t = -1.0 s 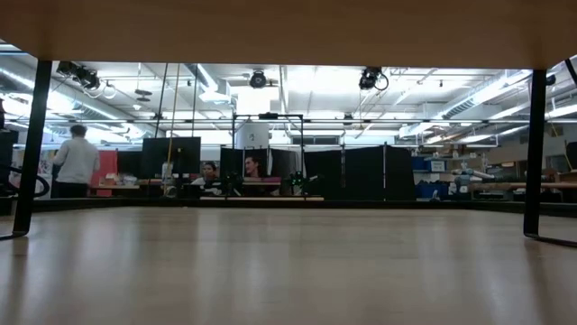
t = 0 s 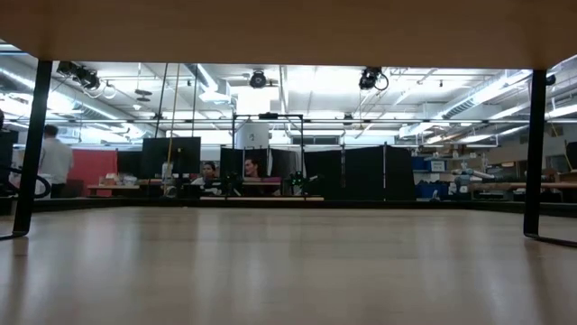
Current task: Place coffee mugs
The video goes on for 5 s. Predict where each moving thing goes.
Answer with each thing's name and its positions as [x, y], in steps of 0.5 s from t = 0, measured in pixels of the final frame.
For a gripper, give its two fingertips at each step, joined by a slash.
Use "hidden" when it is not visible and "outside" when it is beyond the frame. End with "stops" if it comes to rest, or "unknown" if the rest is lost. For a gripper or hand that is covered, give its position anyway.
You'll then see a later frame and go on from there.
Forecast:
left gripper: outside outside outside outside [142, 56]/[139, 52] [147, 76]/[145, 70] [147, 74]/[145, 69] [146, 68]/[144, 63] [147, 67]/[145, 62] stops
right gripper: outside outside outside outside [458, 45]/[461, 41] [451, 73]/[453, 68] [445, 92]/[447, 87] [445, 98]/[446, 93] stops

